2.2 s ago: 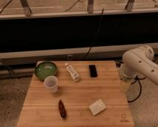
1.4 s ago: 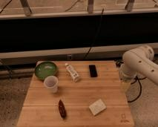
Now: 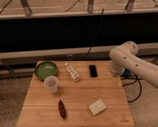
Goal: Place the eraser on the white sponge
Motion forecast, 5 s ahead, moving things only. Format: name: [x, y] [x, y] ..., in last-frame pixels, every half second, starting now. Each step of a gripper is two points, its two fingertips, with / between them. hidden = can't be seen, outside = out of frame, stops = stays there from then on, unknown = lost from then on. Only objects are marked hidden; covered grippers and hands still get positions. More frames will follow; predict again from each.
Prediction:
robot's right gripper: [114, 86]/[108, 70] [109, 83]/[102, 67] [105, 82]/[98, 67] [103, 81]/[94, 67] [101, 81]/[92, 67] [101, 80]/[91, 67] [101, 79]/[91, 67] [100, 79]/[90, 67] [100, 79]/[89, 68] stops

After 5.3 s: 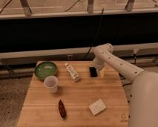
robot's right gripper: [100, 78]/[89, 68] [100, 78]/[89, 69] [100, 78]/[88, 70] [101, 78]/[88, 71] [100, 78]/[88, 72] [100, 79]/[87, 73] [100, 79]/[87, 73] [99, 79]/[86, 73] [98, 78]/[87, 74] [96, 78]/[88, 75] [91, 77]/[91, 76]

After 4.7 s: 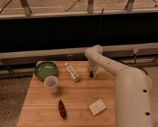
black rectangular eraser: [92, 71] [93, 72] [93, 73] [94, 74] [96, 74] [97, 76] [99, 78] [100, 81] [99, 85] [99, 89] [98, 93]
robot's right gripper: [93, 78]/[89, 76] [91, 77]/[90, 77] [91, 77]/[90, 77] [93, 78]/[92, 78] [95, 79]/[94, 79] [98, 81]/[97, 81] [99, 83]/[98, 82] [100, 85]/[99, 85] [100, 88]/[99, 88] [100, 92]/[99, 92] [100, 98]/[99, 98]

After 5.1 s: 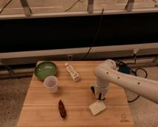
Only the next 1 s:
black rectangular eraser: [98, 93] [98, 97] [98, 99]
robot's right gripper: [100, 98]/[98, 98] [101, 104]/[100, 104] [99, 107]/[98, 107]

